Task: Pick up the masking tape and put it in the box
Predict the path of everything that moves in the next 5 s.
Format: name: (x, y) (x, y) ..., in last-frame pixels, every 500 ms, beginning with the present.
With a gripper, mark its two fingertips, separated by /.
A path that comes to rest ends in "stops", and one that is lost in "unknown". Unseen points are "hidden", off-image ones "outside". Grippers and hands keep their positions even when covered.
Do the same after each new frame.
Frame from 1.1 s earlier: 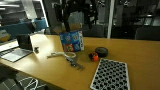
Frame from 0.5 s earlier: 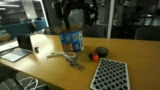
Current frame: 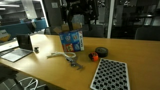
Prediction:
gripper: (91, 30)/(73, 31) (102, 26)/(90, 25) (104, 39)/(96, 34) (108, 48)/(102, 42) (106, 49)/(101, 42) (100, 53)/(95, 48) (102, 56)/(95, 52) (105, 55)/(97, 51) (108, 56)/(101, 52) (109, 57)/(103, 54) (107, 55)/(105, 54)

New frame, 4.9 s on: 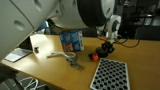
black tape roll: (102, 52) (104, 44) (100, 28) (86, 12) (74, 16) (64, 19) hidden hidden hidden hidden hidden
gripper: (107, 56)/(104, 54) (110, 48)/(107, 47) (108, 28)/(105, 28) (91, 12)/(89, 12) (76, 13)/(74, 12) (69, 24)/(67, 22) (68, 29)/(64, 26) (69, 30)/(63, 25) (75, 22)/(66, 20) (82, 9)/(70, 11) (78, 24)/(65, 25)

